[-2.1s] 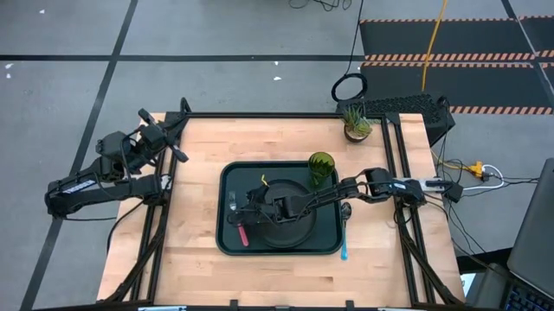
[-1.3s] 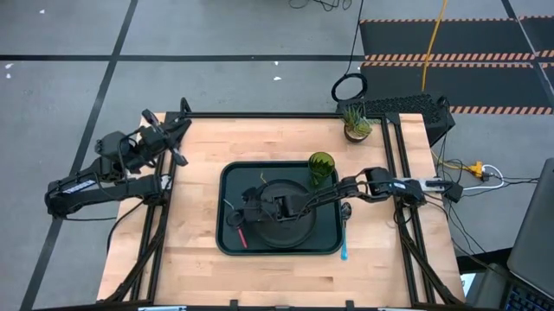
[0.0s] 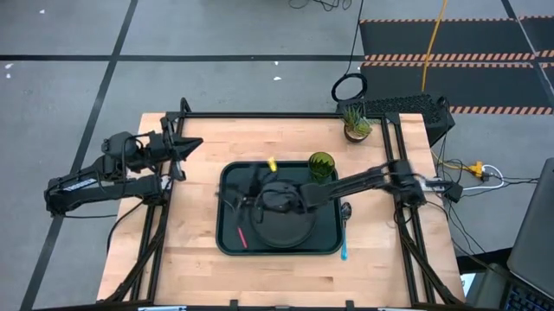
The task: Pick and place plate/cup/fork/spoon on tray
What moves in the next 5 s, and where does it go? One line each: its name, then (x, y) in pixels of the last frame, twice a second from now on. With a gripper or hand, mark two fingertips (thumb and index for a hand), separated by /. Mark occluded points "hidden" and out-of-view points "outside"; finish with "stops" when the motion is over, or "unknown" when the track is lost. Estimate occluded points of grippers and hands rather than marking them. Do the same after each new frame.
robot's right gripper: (214, 190)/(217, 182) (297, 184)/(303, 180) (335, 239)/(339, 238) (347, 236)/(351, 236) (346, 227)/(350, 227) (348, 210)/(352, 210) (346, 206)/(350, 205) (354, 204)/(354, 204) (362, 203)/(362, 203) (351, 211)/(355, 211) (349, 220)/(360, 222)

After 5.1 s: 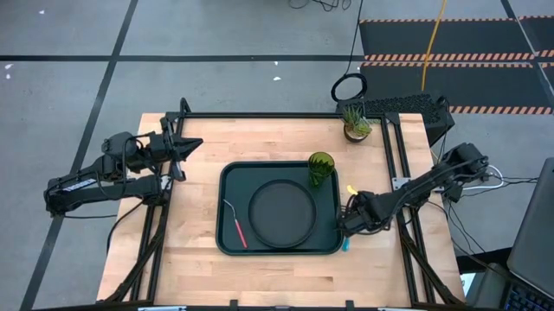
spoon with blue handle: (351, 224) (355, 225) (357, 225) (319, 206) (300, 195) (282, 187) (275, 183) (275, 170) (269, 171) (263, 172) (253, 168)
robot's left gripper: (204, 140)/(204, 141) (204, 140)/(204, 141) (204, 140)/(204, 141) (206, 149)/(206, 150) (239, 160)/(238, 173) (261, 179)/(256, 198) (270, 177)/(266, 196) (263, 156)/(269, 175) (261, 153)/(268, 171) (265, 165)/(265, 166) (263, 165)/(263, 165)
robot's right gripper: (349, 219)/(359, 221) (351, 220)/(355, 221) (364, 211)/(364, 211) (340, 192)/(340, 192) (293, 179)/(293, 179) (275, 177)/(275, 177) (270, 180)/(270, 180) (270, 159)/(270, 159) (263, 161)/(263, 161) (261, 161)/(261, 161) (263, 160)/(266, 155)

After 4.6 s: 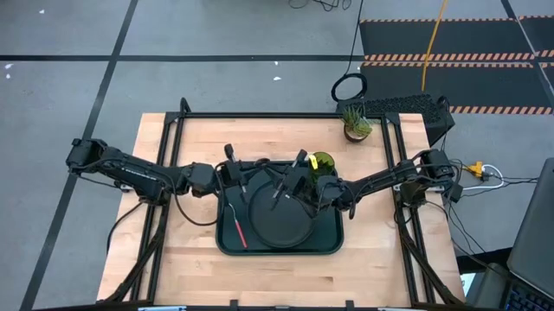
spoon with blue handle: (261, 172) (251, 167) (241, 161) (236, 157) (238, 158) (239, 162) (238, 161) (239, 163) (239, 165) (238, 168) (236, 171)
robot's left gripper: (265, 165)/(265, 166) (260, 162)/(260, 163) (242, 154)/(242, 154) (242, 158)/(242, 159) (240, 159)/(241, 159) (241, 174)/(241, 174) (241, 177)/(241, 177) (240, 178)/(240, 178) (241, 181)/(241, 181) (240, 188)/(240, 189) (236, 189)/(236, 189)
robot's right gripper: (261, 161)/(261, 161) (269, 155)/(274, 149) (297, 156)/(306, 146) (343, 158)/(348, 149) (354, 163)/(358, 156) (348, 197)/(348, 189) (344, 197)/(343, 189) (356, 184)/(355, 175) stops

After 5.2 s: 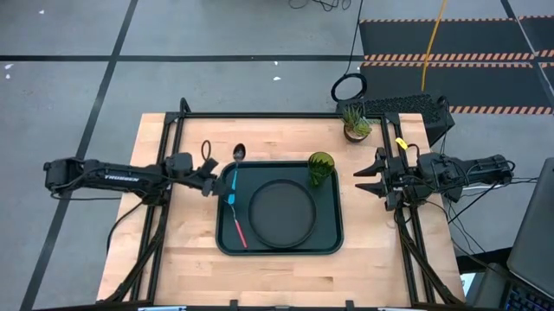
spoon with blue handle: (235, 173) (233, 184) (231, 194) (229, 199) (227, 203) stops
robot's left gripper: (235, 193)/(235, 193) (231, 208)/(231, 208) (229, 211)/(229, 211) (227, 217)/(227, 217) (227, 216)/(228, 215) (225, 219)/(228, 215) (221, 222)/(224, 218) (229, 206)/(229, 203) (234, 194)/(231, 198) (227, 181)/(226, 188) (234, 186)/(231, 193)

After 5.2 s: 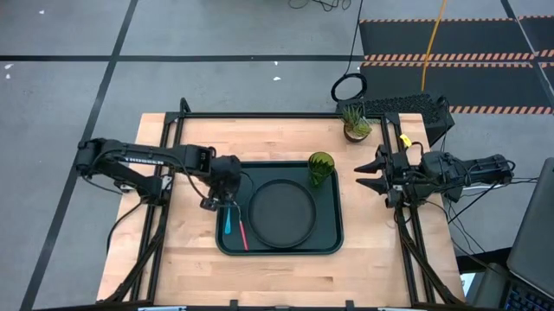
fork with pink handle: (241, 224) (241, 224) (241, 224) (241, 224) (241, 224) (241, 224) (241, 224) (244, 223) (247, 222) (232, 221) (226, 217)
robot's left gripper: (230, 188)/(227, 194) (232, 199)/(229, 204) (237, 198)/(233, 203) (238, 200)/(233, 205) (238, 199)/(234, 205) (237, 201)/(234, 205) (234, 202)/(232, 205) (234, 203)/(233, 204) (236, 202)/(236, 202) (224, 198)/(224, 199) (218, 193)/(218, 193)
robot's right gripper: (357, 179)/(355, 170) (351, 169)/(352, 160) stops

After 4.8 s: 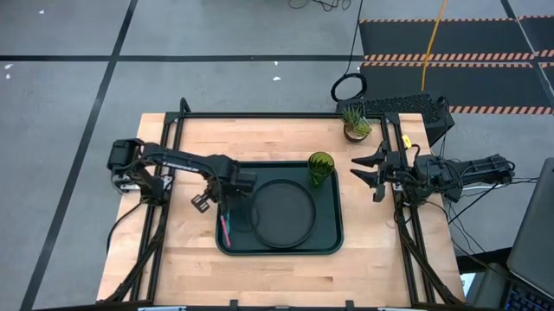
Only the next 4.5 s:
fork with pink handle: (223, 220) (230, 214) (235, 210) (240, 208) stops
human hand: outside outside outside outside outside (53, 15)/(50, 21) (150, 16)/(145, 21) outside outside outside
robot's left gripper: (215, 197)/(215, 197) (216, 190)/(216, 190) (227, 189)/(227, 189) (228, 184)/(225, 188) (229, 179)/(226, 188) (251, 175)/(253, 184) (253, 172)/(256, 180) (254, 173)/(256, 181) (242, 169)/(244, 176) (238, 179)/(240, 186)
robot's right gripper: (351, 169)/(352, 160) (351, 169)/(352, 161) (351, 169)/(352, 160) (351, 177)/(351, 168) (351, 177)/(350, 168) (349, 178)/(349, 170) stops

